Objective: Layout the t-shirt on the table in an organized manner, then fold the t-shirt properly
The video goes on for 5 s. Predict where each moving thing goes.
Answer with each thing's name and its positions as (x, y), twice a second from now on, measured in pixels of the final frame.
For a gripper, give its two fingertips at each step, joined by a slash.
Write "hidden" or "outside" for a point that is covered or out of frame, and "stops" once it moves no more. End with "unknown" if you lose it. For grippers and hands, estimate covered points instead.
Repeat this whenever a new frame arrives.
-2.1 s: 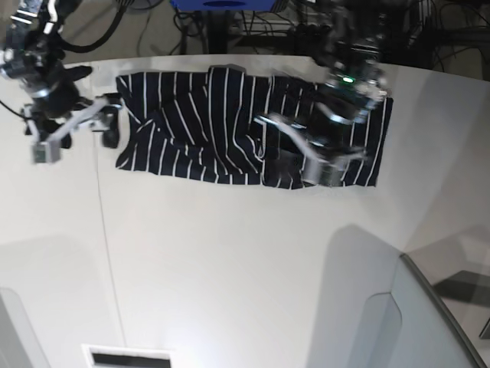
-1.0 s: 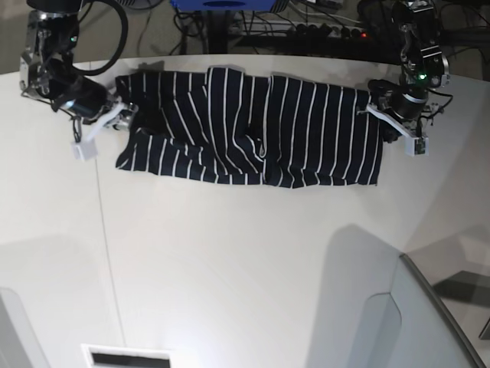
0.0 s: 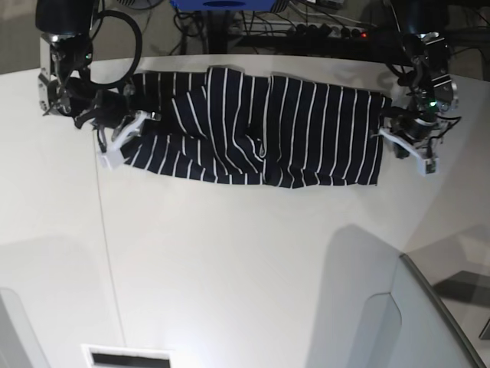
navy striped t-shirt: (256, 129) (250, 130) (251, 133) (227, 134) (217, 132) (222, 131) (225, 131) stops
robot's left gripper: (402, 154)/(401, 154) (363, 156)/(362, 156) (337, 157)/(336, 157) (279, 151)/(279, 151) (264, 150)/(263, 150) (273, 152)/(272, 152) (362, 163)/(361, 163) (421, 149)/(421, 149) (427, 141)/(426, 141) stops
robot's right gripper: (175, 134)/(166, 132) (184, 139)/(181, 140) (217, 147)/(214, 147) (215, 159)/(212, 160) (213, 150)/(210, 150) (235, 144)/(231, 144) (256, 138)/(225, 139) (273, 142)/(241, 147) (240, 178)/(238, 180) (296, 139)/(271, 179) (288, 154)/(274, 175)

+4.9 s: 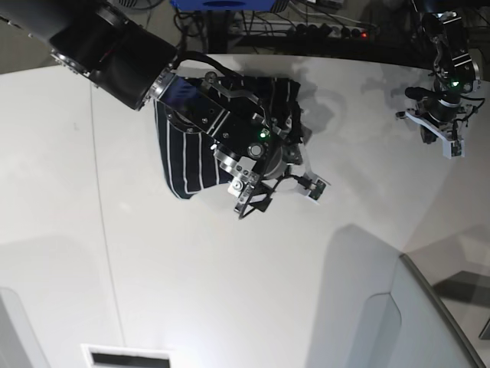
navy striped t-shirt: (226, 132) (228, 132) (236, 133) (243, 133) (244, 133) (244, 133) (243, 132) stops
robot's left gripper: (426, 139)/(426, 139) (422, 129)/(421, 129) (405, 132)/(405, 132) (328, 152)/(327, 152) (320, 154)/(319, 153) (362, 150)/(362, 150) (402, 147)/(401, 147) (397, 154)/(397, 154) (393, 165)/(392, 165) (301, 181)/(301, 180) (353, 141)/(352, 141)
robot's right gripper: (299, 150)/(277, 184) (286, 163)/(285, 165) (301, 163)/(300, 165) (311, 161)/(310, 162) (315, 160)/(313, 162) (339, 149)/(320, 172) (234, 204)/(234, 204) (229, 171)/(228, 171) (238, 166)/(237, 166) (222, 154)/(222, 154) (149, 146)/(148, 146)

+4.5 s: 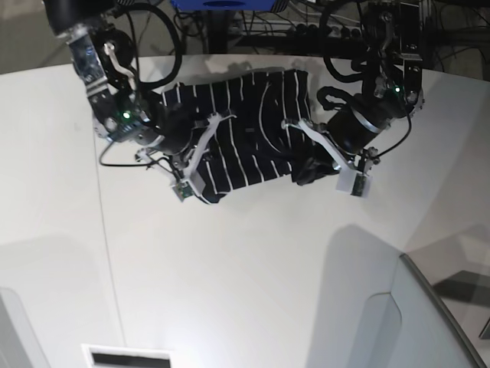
navy striped t-shirt: (240, 133) (240, 133) (240, 133) (235, 134) (230, 136) (214, 137) (191, 138) (186, 138) (186, 138) (184, 140) (180, 144)
robot's left gripper: (301, 181)/(301, 180) (353, 141)/(352, 141) (333, 152)/(332, 152) (314, 128)/(313, 128) (310, 152)/(310, 152) (269, 191)/(268, 191) (203, 225)/(202, 225) (205, 286)/(204, 286) (290, 147)/(289, 147) (250, 161)/(249, 161) (240, 202)/(239, 202)
robot's right gripper: (222, 154)/(222, 154) (149, 146)/(148, 146) (151, 129)/(150, 129) (138, 125)/(138, 125) (141, 125)/(140, 125) (118, 123)/(117, 123) (106, 106)/(106, 106) (88, 115)/(87, 115) (81, 163)/(80, 164) (117, 148)/(116, 149) (120, 122)/(119, 122)

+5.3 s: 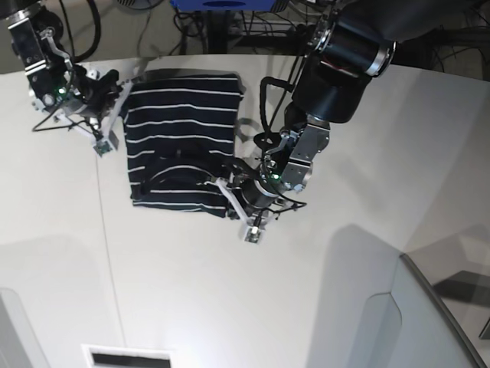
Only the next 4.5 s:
robot's left gripper: (234, 213)/(233, 212) (225, 226)/(224, 226) (226, 169)/(225, 168) (226, 131)/(225, 131) (228, 119)/(227, 119) (276, 101)/(275, 101) (311, 20)/(310, 20) outside (313, 15)/(312, 15) (321, 31)/(320, 31)
robot's right gripper: (129, 111)/(128, 111) (108, 120)/(108, 120) (106, 120)/(106, 120) (174, 110)/(173, 110) (171, 106)/(170, 107) (94, 92)/(94, 92) outside outside outside (155, 8)/(154, 8)

